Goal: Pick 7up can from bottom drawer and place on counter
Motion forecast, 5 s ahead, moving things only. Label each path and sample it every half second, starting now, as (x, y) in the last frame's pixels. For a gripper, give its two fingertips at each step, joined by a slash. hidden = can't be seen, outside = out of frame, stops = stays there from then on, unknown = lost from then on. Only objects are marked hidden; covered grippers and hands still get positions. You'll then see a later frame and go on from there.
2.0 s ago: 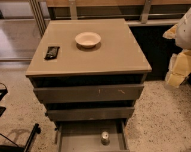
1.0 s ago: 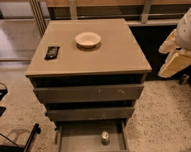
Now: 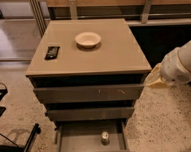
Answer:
robot gripper: (145, 83)/(145, 85) (138, 94)/(139, 96) (137, 104)/(138, 106) (136, 119)/(137, 121) (134, 131)/(134, 133) (132, 134)/(132, 136) (129, 135)/(130, 137) (122, 134)/(122, 136) (119, 133)/(120, 135) (118, 134)/(119, 136) (117, 135)/(118, 137)

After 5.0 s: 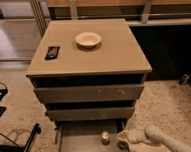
7up can: (105, 137) (105, 137) (105, 137) (105, 137) (105, 137) (105, 138) (105, 138) (105, 138) (105, 138) (106, 137) (109, 131)
robot gripper: (117, 135)/(118, 137) (114, 133)/(114, 140) (112, 131)/(111, 143) (109, 131)/(108, 143) (108, 130)/(107, 143) (106, 130)/(105, 144) (105, 132)/(105, 142) (105, 132)/(105, 142) (105, 132)/(105, 142) (106, 130)/(106, 141) (109, 123)/(109, 136)

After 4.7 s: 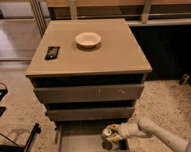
7up can: (107, 134) (110, 129) (111, 126) (113, 121) (118, 108) (121, 97) (122, 92) (125, 79) (125, 66) (123, 59) (121, 53)
robot gripper: (107, 128)/(107, 139) (110, 121)/(110, 134) (111, 118)/(111, 131) (114, 113)/(113, 126) (119, 98)/(118, 112) (123, 86)/(122, 101) (124, 81)/(123, 96) (126, 66)/(126, 83) (127, 52)/(126, 68) (125, 46)/(124, 61) (123, 40)/(121, 54)

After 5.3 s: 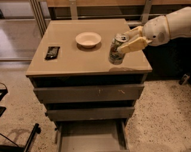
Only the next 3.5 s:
7up can: (118, 49) (115, 48) (111, 48) (111, 49) (111, 51) (111, 52) stops
robot gripper: (120, 37)/(118, 50) (116, 36)/(115, 48) (113, 37)/(111, 49) (112, 38)/(110, 49) (113, 39)/(110, 50) (113, 41)/(110, 51) stops

